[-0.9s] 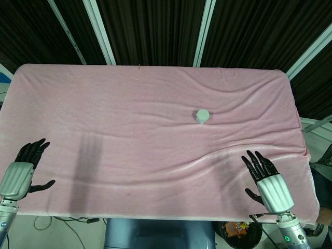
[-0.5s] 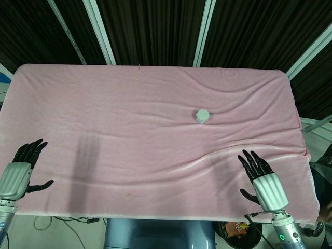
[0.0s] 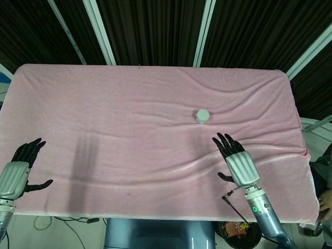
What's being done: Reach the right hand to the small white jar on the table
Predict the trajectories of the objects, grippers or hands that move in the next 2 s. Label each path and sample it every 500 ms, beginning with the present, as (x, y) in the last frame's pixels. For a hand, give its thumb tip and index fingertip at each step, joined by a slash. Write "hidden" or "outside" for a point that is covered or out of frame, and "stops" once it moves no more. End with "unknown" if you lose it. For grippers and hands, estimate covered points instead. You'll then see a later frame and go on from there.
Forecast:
small white jar: (202, 116) (202, 116) (202, 116) (198, 117) (191, 117)
right robot hand: (218, 173)/(213, 138) (205, 147)/(200, 114) (201, 130)/(197, 106) (197, 123)/(196, 108) (190, 123)/(189, 108)

